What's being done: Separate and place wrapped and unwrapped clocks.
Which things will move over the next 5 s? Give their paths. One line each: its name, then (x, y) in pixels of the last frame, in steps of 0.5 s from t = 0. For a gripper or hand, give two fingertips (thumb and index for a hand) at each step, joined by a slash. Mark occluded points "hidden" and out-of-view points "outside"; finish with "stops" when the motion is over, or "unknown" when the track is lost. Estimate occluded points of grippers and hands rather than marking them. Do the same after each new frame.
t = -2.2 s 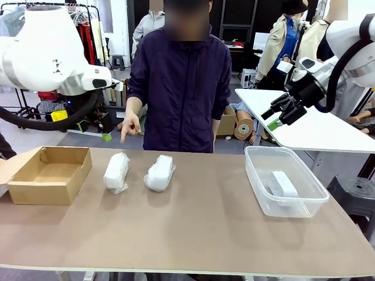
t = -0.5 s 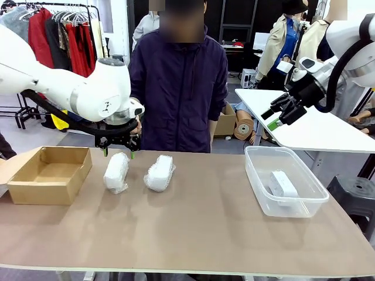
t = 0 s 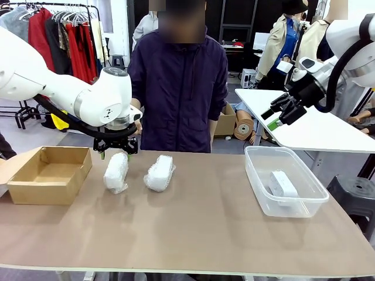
bubble-wrapped white clock: (117, 173) (117, 173) (117, 173) (116, 173) (115, 174) (105, 154) (96, 129) (94, 117) (95, 115) (95, 115) (88, 118)
hand on the left: (140, 131)/(126, 143) (142, 131)/(128, 143) (144, 132)/(132, 142) (142, 141)/(133, 149) (139, 150)/(134, 156) outside outside outside outside outside outside
robot's left gripper: (129, 160)/(105, 158) (130, 160)/(106, 158) (130, 167)/(107, 166) (127, 172)/(109, 171) (122, 171)/(110, 171) (113, 152)/(101, 151) (105, 124)/(92, 122) (107, 109)/(93, 108) (108, 111)/(94, 109) (108, 111)/(94, 109) (104, 111)/(90, 109)

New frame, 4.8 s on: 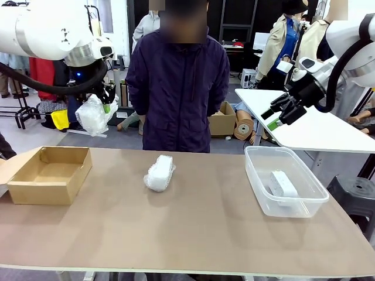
bubble-wrapped white clock: (95, 115) (79, 122) (51, 145) (45, 152) (45, 154) (45, 163) (44, 170) (41, 173) (40, 173) (40, 172) (41, 170)
robot's left gripper: (108, 111)/(94, 109) (90, 119)/(77, 115) (65, 142)/(51, 137) (56, 150)/(41, 144) (56, 150)/(42, 145) (59, 161)/(45, 158) (54, 170)/(40, 167) (53, 174)/(39, 171) (51, 174)/(37, 171) (54, 173)/(33, 168) (55, 160)/(30, 154)

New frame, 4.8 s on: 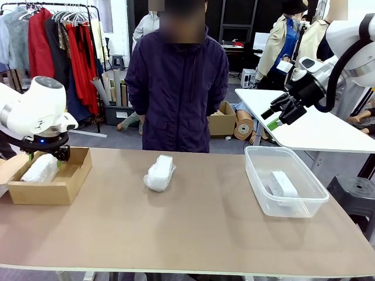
hand on the left: outside outside outside outside outside outside outside outside outside (162, 151)/(157, 156) (169, 138)/(165, 138)
robot's left gripper: (57, 166)/(32, 160) (54, 154)/(27, 149) (55, 154)/(27, 150) (57, 152)/(30, 147) (60, 134)/(40, 126) (51, 123)/(39, 117) (63, 107)/(60, 100) (72, 107)/(77, 98) (73, 112)/(80, 99) stops

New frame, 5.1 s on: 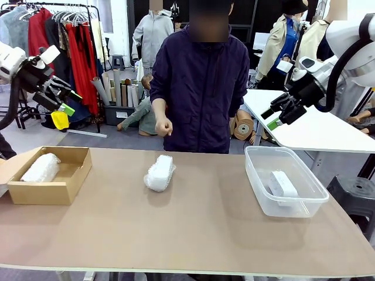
hand on the left: (171, 134)/(166, 132) (179, 132)/(168, 140) (180, 132)/(169, 142) (179, 132)/(169, 141) (179, 132)/(170, 141) (179, 131)/(171, 141) (181, 131)/(169, 140) (182, 129)/(171, 139) (183, 129)/(172, 140) stops
robot's left gripper: (73, 113)/(80, 100) (73, 113)/(80, 100) (73, 113)/(80, 100) (73, 113)/(80, 101) (99, 111)/(98, 103) (131, 111)/(123, 106) (140, 118)/(130, 112) (138, 116)/(128, 111) (152, 128)/(137, 124) (167, 148)/(148, 143) (171, 152)/(151, 148)

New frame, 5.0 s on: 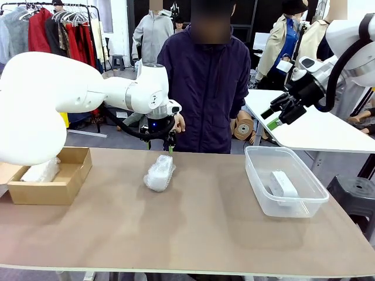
bubble-wrapped white clock: (159, 173) (159, 173) (159, 173) (159, 173) (159, 173) (157, 174) (159, 167) (167, 143) (162, 122) (161, 118) (161, 118)
robot's left gripper: (171, 152)/(151, 148) (172, 155)/(152, 152) (182, 164)/(161, 161) (176, 169)/(155, 164) (172, 171)/(151, 166) (166, 172)/(151, 168) (169, 165)/(157, 162) (177, 141)/(165, 139) (172, 121)/(159, 118) (173, 115)/(159, 112) (173, 116)/(159, 113)

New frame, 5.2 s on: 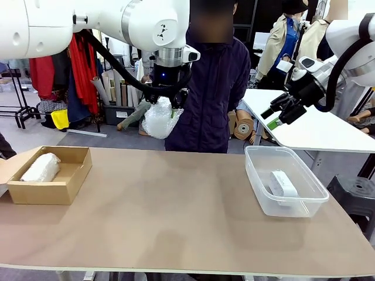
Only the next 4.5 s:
bubble-wrapped white clock: (161, 118) (161, 118) (161, 118) (158, 125) (147, 131) (106, 133) (88, 130) (88, 132) (47, 141) (30, 144)
robot's left gripper: (173, 116)/(159, 113) (173, 116)/(159, 113) (173, 116)/(159, 113) (173, 119)/(159, 116) (160, 131)/(145, 129) (117, 128)/(101, 127) (104, 126)/(87, 125) (103, 127)/(86, 127) (59, 138)/(41, 137) (42, 142)/(24, 139)

